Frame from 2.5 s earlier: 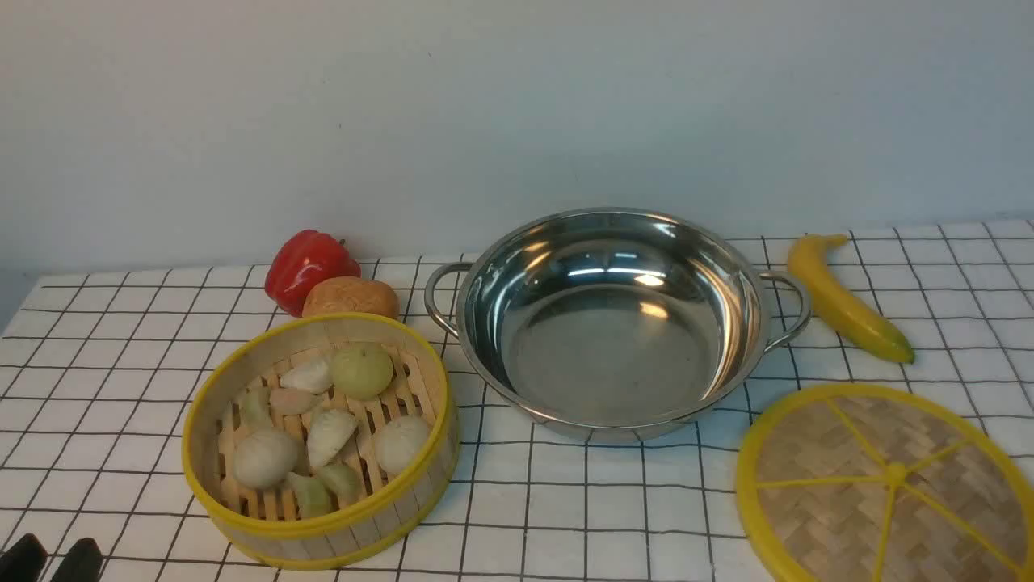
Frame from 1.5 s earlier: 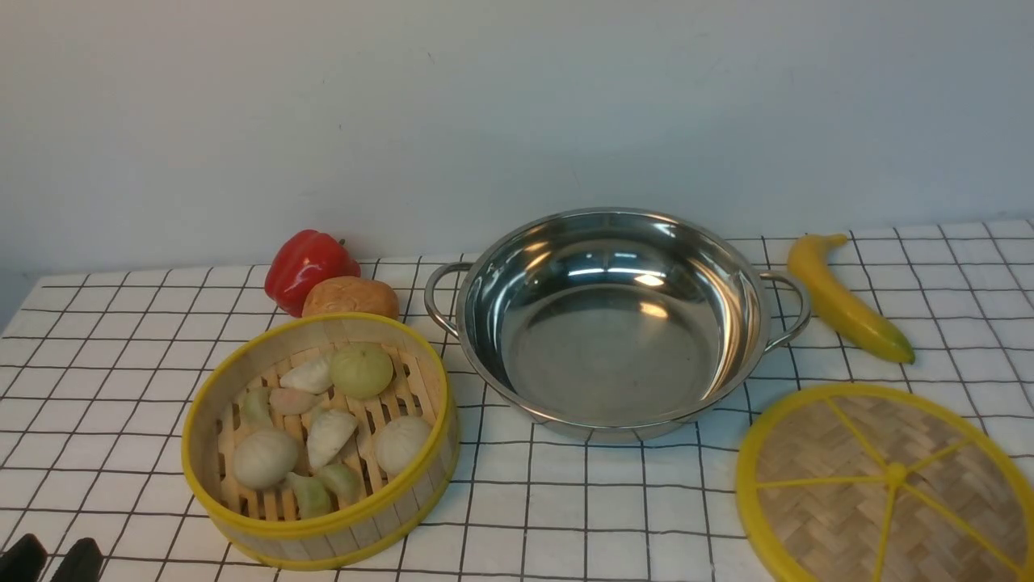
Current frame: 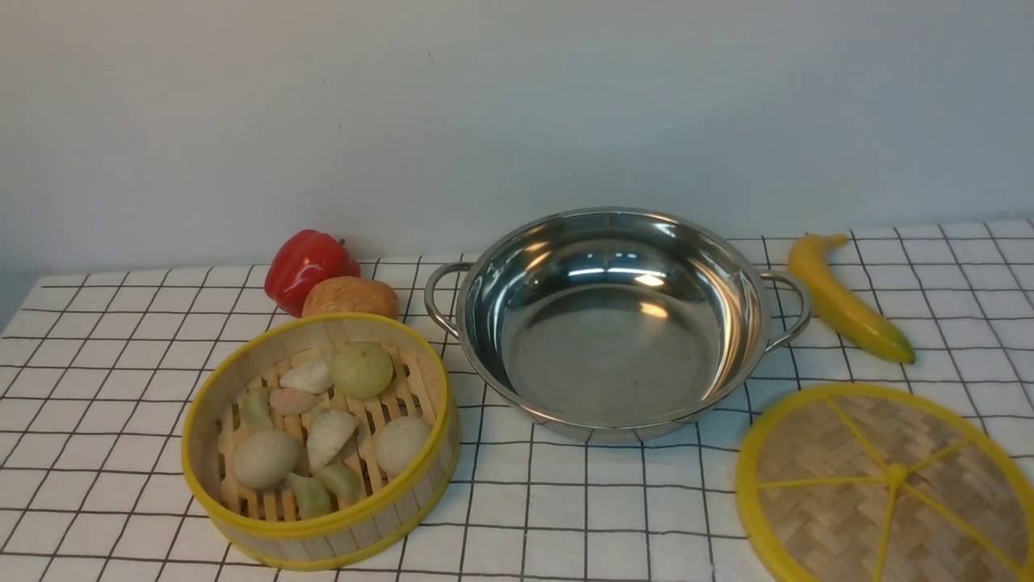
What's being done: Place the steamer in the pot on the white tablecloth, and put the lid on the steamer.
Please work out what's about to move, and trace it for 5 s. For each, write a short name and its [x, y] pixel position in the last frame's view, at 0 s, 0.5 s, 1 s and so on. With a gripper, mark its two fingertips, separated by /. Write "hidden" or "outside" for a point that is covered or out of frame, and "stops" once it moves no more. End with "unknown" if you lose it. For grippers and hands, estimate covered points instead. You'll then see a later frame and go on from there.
yellow-rimmed bamboo steamer with dumplings: [320, 441] [320, 441] [320, 441] [319, 441] [317, 441] [317, 441] [326, 429] [370, 369] [415, 309] [570, 289] [618, 284]
robot's left gripper: outside [74, 360]/[117, 353] [67, 412]/[104, 399] [186, 427]/[217, 421] [194, 427]/[221, 423] [179, 407]/[208, 404] [178, 441]/[207, 439] [164, 462]/[170, 462] [167, 256]/[174, 257] [465, 232]/[471, 233] [506, 233]/[511, 235]

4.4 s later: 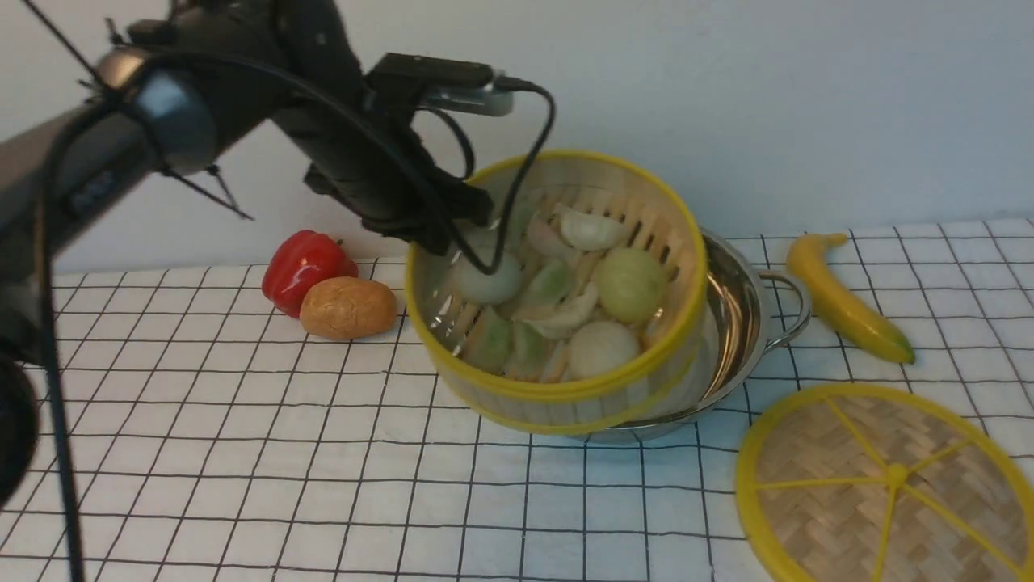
yellow-rimmed bamboo steamer with dumplings: [557, 293] [619, 276] [614, 312] [612, 321] stops
robot's left gripper: [435, 240]/[441, 242] [506, 220]/[512, 222] [510, 263]/[515, 265] [512, 277]/[519, 279] [500, 275]/[532, 283] [477, 120]/[512, 129] outside outside outside [114, 303]/[115, 304] [111, 296]/[114, 297]
robot's right gripper: outside outside outside outside outside [1015, 429]/outside [912, 437]/[946, 430] [895, 454]/[930, 444] [883, 449]/[916, 439] [893, 460]/[926, 452] [881, 458]/[914, 451]

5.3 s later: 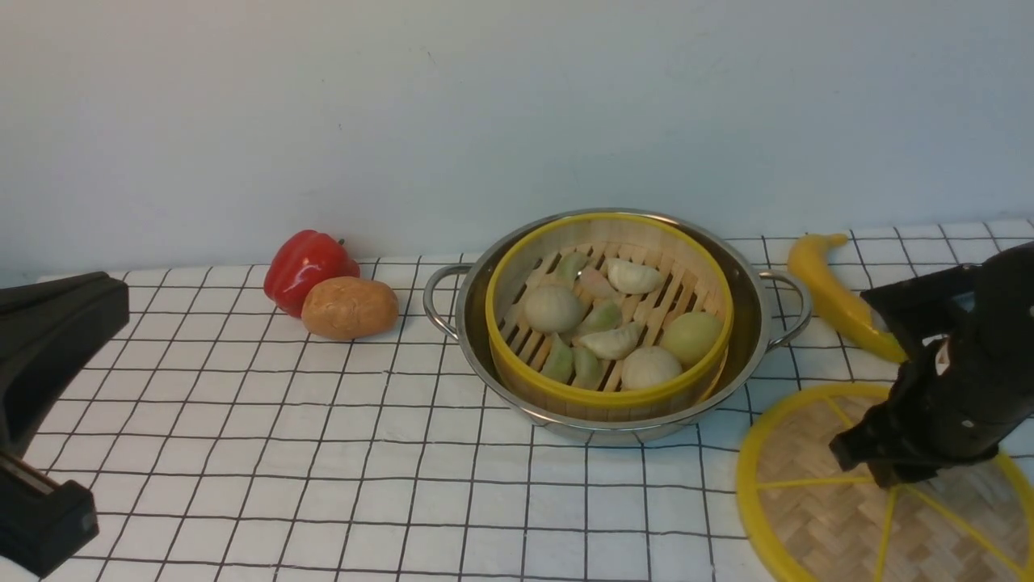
yellow-rimmed woven bamboo lid: [892, 493] [905, 509] [856, 367] [710, 314] [621, 289] [617, 296] [610, 296] [610, 300] stops
robot's left gripper: [111, 296]/[114, 297] [110, 294]/[115, 297] [109, 294]/[116, 298] [108, 294]/[117, 299] [146, 353]/[157, 360] [139, 327]/[153, 335] [138, 325]/[154, 335] [137, 325]/[155, 336] [150, 327]/[168, 337] [163, 330]/[181, 340] [162, 329]/[181, 340]
robot's right gripper: [881, 465]/[913, 457] [898, 486]/[919, 481] [877, 330]/[899, 326] [628, 220]/[646, 215] [620, 257]/[637, 252] [620, 263]/[636, 257] [600, 258]/[616, 252] [601, 273]/[617, 267] [601, 270]/[616, 264] [585, 274]/[617, 264] [562, 129]/[627, 111]

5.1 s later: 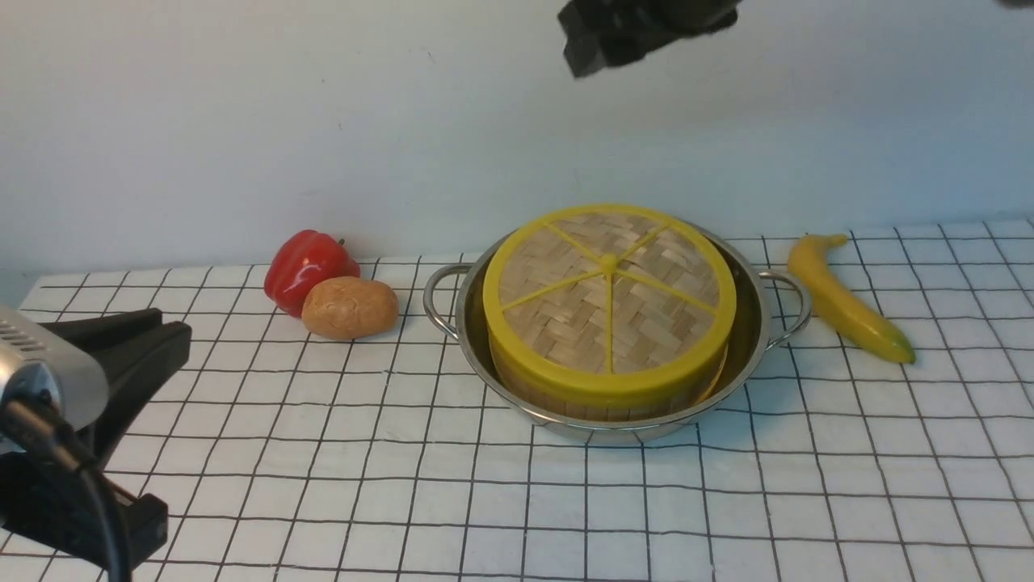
robot's left gripper: [162, 329]/[181, 340] [161, 328]/[182, 341] [159, 327]/[184, 342] [157, 330]/[187, 347] [155, 328]/[189, 348] [155, 328]/[191, 349] [153, 327]/[193, 350] [150, 325]/[196, 352] [124, 325]/[173, 354] [75, 547]/[123, 558] outside/[39, 545]
robot's right gripper: [581, 55]/[640, 39] outside outside [923, 246]/[924, 246] [932, 229]/[936, 226] outside outside outside outside stops

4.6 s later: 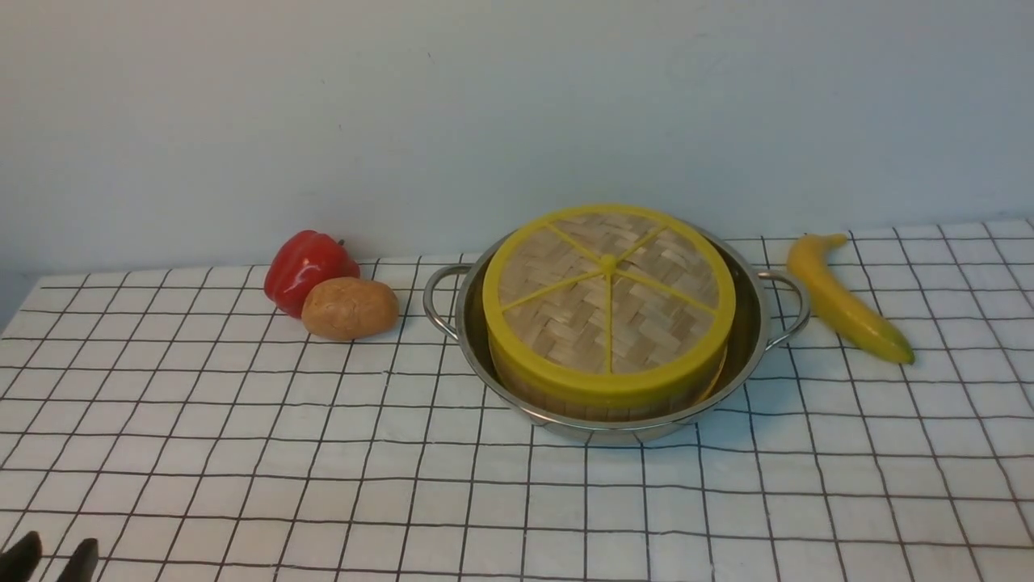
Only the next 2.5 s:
robot's left gripper: [53, 549]/[103, 557] outside/[37, 544] stops

